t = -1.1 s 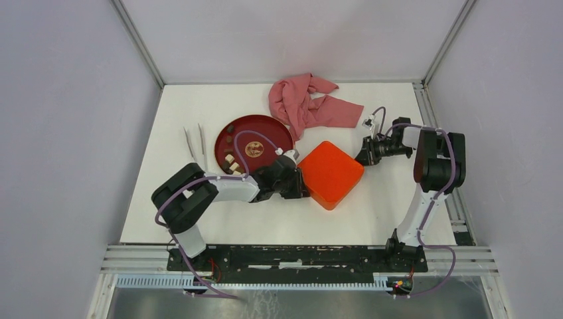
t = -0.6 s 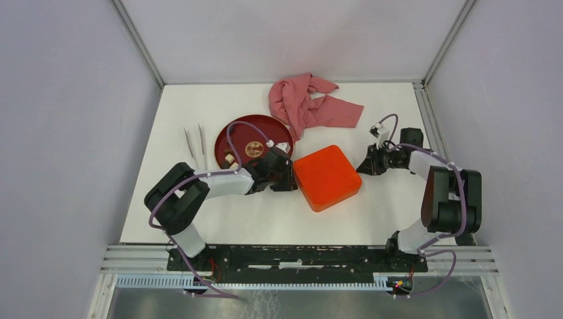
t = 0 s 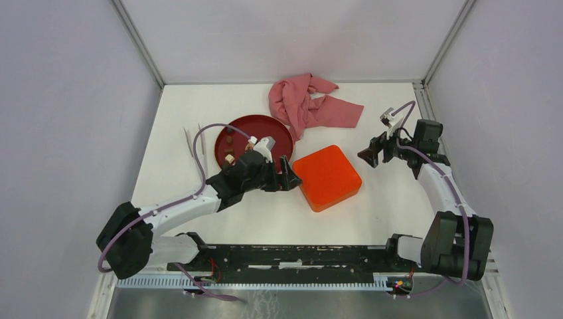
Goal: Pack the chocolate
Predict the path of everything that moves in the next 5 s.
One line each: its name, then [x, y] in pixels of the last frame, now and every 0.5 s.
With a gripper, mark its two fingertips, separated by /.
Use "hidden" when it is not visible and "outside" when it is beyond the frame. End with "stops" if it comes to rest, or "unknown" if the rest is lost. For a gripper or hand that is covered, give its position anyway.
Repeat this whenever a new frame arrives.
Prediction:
robot's left gripper: [283, 181]/[301, 181] [291, 186]/[308, 183] [294, 188]/[311, 185] [295, 187]/[311, 184] [294, 176]/[304, 175] [330, 171]/[333, 171] [338, 171]/[341, 171] [339, 168]/[341, 168] [340, 168]/[342, 168] [342, 168]/[343, 169] [335, 164]/[339, 165]
robot's right gripper: [358, 153]/[371, 141] [348, 169]/[360, 159] [347, 176]/[357, 168] [351, 174]/[355, 171] [351, 174]/[354, 172] [351, 174]/[354, 172] [351, 174]/[355, 172] [358, 161]/[367, 153] [362, 143]/[363, 142] [350, 176]/[350, 176] [354, 160]/[356, 157]

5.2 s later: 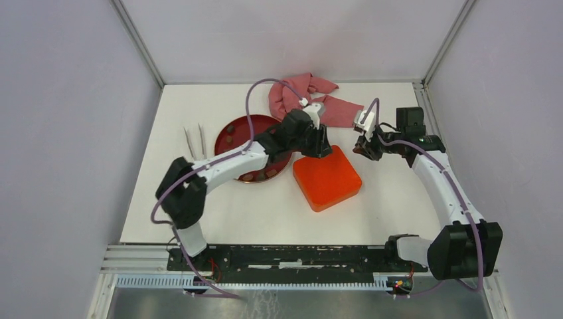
orange square box: [327, 178] [327, 178] [327, 178] [327, 175] [332, 171] stops
robot's left gripper: [325, 150]/[332, 152] [283, 136]/[288, 137] [296, 152]/[298, 153] [297, 166]/[299, 166] [308, 186]/[309, 187] [282, 158]/[284, 159] [268, 163]/[277, 166] [248, 112]/[271, 118] [236, 102]/[259, 109] [231, 110]/[255, 117] [235, 115]/[259, 122]
robot's right gripper: [353, 150]/[355, 146] [351, 176]/[352, 171] [353, 200]/[353, 200] [354, 178]/[354, 178] [365, 137]/[366, 137] [330, 160]/[330, 159] [330, 174]/[330, 172] [361, 109]/[384, 86] [368, 88]/[397, 70] [367, 89]/[395, 73] [366, 90]/[394, 74]

